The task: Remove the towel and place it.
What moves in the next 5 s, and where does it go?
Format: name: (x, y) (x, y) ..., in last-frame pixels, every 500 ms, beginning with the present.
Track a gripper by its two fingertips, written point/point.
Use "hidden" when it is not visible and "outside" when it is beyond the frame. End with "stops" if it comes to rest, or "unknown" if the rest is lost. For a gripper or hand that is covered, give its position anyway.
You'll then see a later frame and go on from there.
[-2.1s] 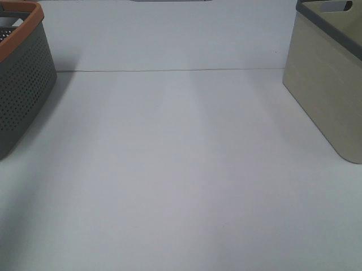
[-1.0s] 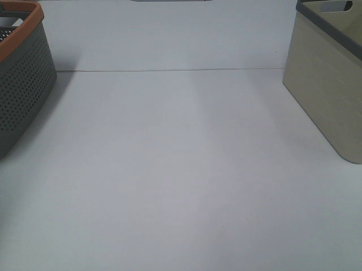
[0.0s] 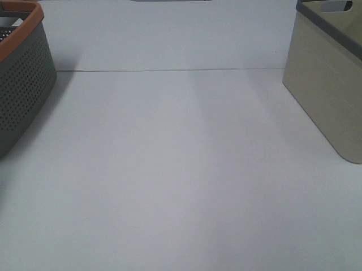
brown towel: hidden hidden hidden hidden hidden hidden hidden hidden (33, 23) (56, 33) (87, 48)

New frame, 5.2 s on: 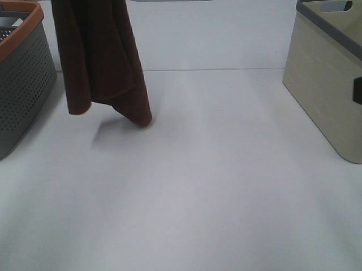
brown towel: (100, 54) (149, 56) (153, 57) (157, 57) (154, 58) (153, 58) (153, 58) (153, 58) (154, 59) (155, 60) (156, 64)
right gripper: (354, 92)/(355, 86) (271, 59)/(307, 39) (230, 48)/(260, 25) (189, 38)/(213, 12) (160, 29)/(182, 6) (140, 52)/(163, 30) (142, 76)/(162, 54) (148, 98)/(164, 78) (156, 106)/(166, 91) (161, 104)/(165, 97) (204, 109)/(205, 105)

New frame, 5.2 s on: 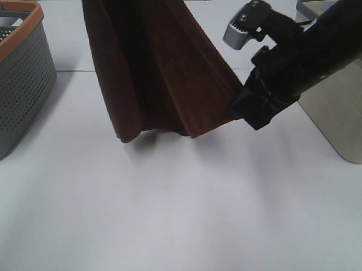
brown towel: (157, 67) (158, 71) (164, 35) (172, 62) (179, 95) (181, 117) (184, 133) (188, 148) (191, 159) stops
left gripper: outside outside outside outside (131, 77)/(127, 76) (129, 119)/(124, 118) (123, 137)/(118, 135) (117, 154)/(112, 151) (116, 168)/(103, 159) (107, 150)/(84, 136) (95, 127)/(65, 113)
right gripper: (229, 113)/(230, 109) (246, 42)/(247, 37) outside outside (254, 86)/(258, 86) (256, 131)/(260, 131) (258, 158)/(267, 155) (260, 184)/(273, 177) (261, 203)/(278, 193) (253, 160)/(274, 151) (245, 110)/(270, 103)

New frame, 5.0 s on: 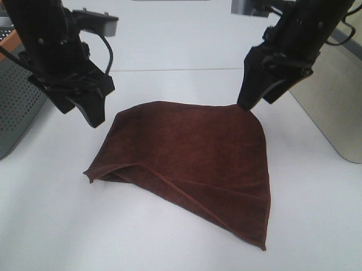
left gripper: (95, 127)/(65, 113) (40, 65)/(2, 51) outside outside outside outside outside outside outside outside outside
right gripper: (245, 110)/(270, 103) (247, 22)/(279, 22) outside outside outside outside outside outside outside outside outside

